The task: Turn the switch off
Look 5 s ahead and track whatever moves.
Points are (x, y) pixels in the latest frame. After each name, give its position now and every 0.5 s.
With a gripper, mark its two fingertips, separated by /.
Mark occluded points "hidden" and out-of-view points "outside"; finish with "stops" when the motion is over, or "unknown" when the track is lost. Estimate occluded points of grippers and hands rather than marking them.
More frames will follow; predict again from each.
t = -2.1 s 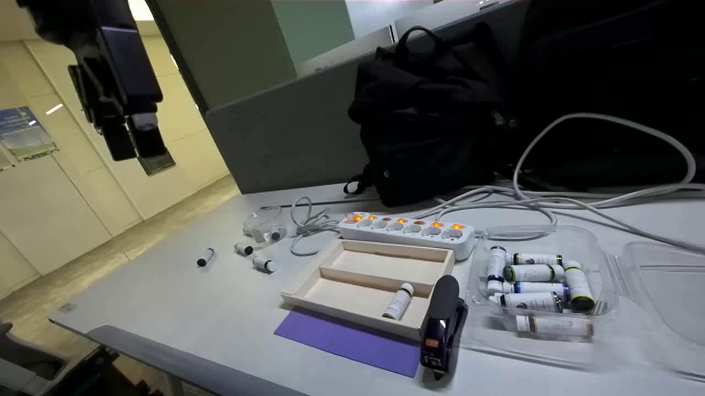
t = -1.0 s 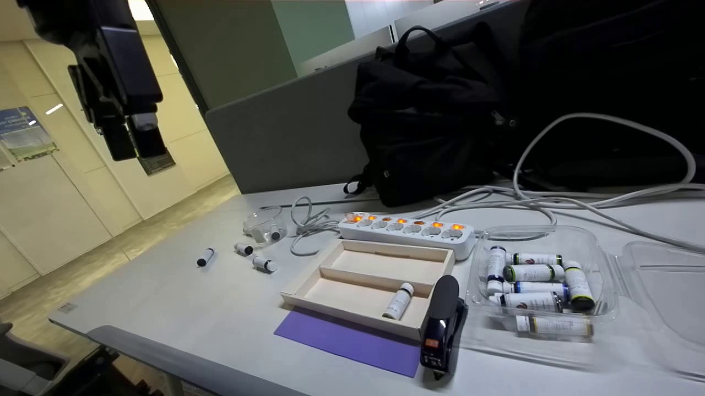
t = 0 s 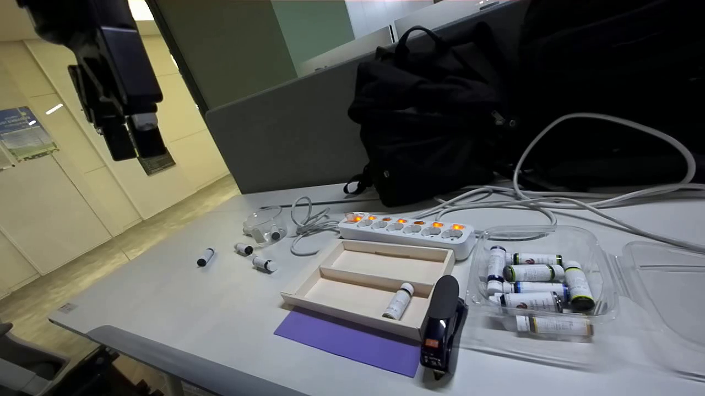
gripper: (154, 152)/(127, 157) (154, 152)/(127, 157) (155, 152)/(127, 157) (244, 153)/(201, 155) (320, 160)/(278, 162) (335, 163)/(299, 164) (340, 162)/(303, 163) (361, 153)/(338, 152) (360, 186)/(356, 185) (362, 197)/(362, 196) (360, 208)/(360, 208)

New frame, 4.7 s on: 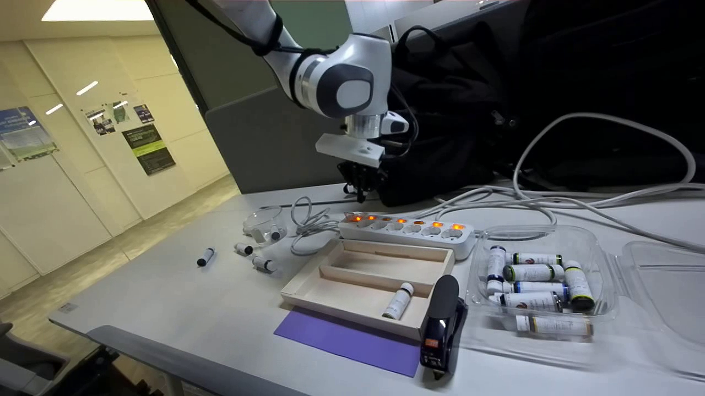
gripper: (363, 202)/(363, 202) (357, 210)/(357, 210) (355, 216)/(354, 216) (355, 217)/(354, 217) (355, 217)/(355, 217) (358, 212)/(358, 212) (358, 208)/(358, 208) (360, 217)/(360, 217) stops

